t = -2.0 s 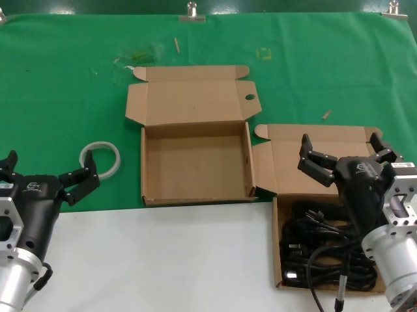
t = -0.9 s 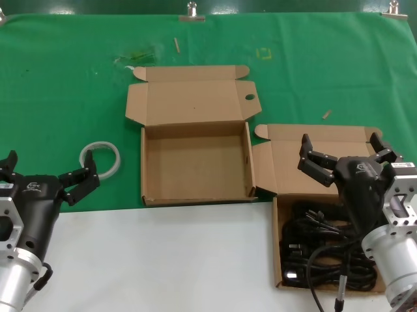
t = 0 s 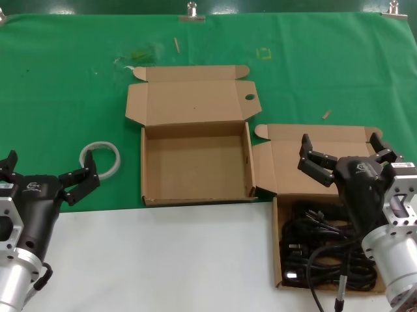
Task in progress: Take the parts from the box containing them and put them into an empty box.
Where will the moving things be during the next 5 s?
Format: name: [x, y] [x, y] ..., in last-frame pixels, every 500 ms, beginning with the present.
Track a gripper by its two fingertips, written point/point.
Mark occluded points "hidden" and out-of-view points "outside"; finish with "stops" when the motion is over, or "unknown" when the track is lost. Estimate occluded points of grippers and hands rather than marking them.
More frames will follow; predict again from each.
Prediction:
right gripper: [306, 135]/[374, 133] [306, 135]/[374, 133] [307, 152]/[376, 156] [316, 177]/[385, 183] [329, 168]/[393, 174] [318, 205]/[384, 209] [311, 230]/[376, 230] [327, 246]/[386, 230] [327, 245]/[382, 223] [325, 246]/[377, 219] [326, 245]/[370, 217]

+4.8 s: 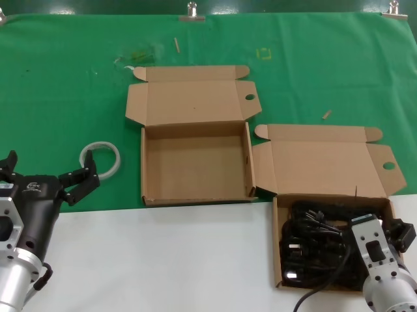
bundled black power cord: [334, 232] [337, 230] [340, 228] [345, 219] [358, 201] [333, 165] [253, 142] [199, 135] [199, 145] [194, 164] [193, 168]
right gripper: [324, 247]/[373, 216] [330, 241]/[364, 219] [337, 235]/[355, 222] [343, 224]/[352, 218] [355, 206]/[364, 200] [330, 171]/[339, 165] [250, 147]/[259, 141] [196, 140]/[205, 133] [195, 148]/[206, 139] [185, 160]/[209, 133] [182, 162]/[230, 123]

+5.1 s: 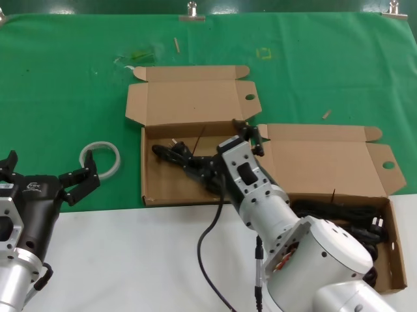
right gripper: [182, 162]/[235, 120] [210, 146]/[269, 118] [238, 131]/[303, 115] [267, 126]/[335, 120] [295, 132]/[364, 130] [307, 135]/[375, 135] stops

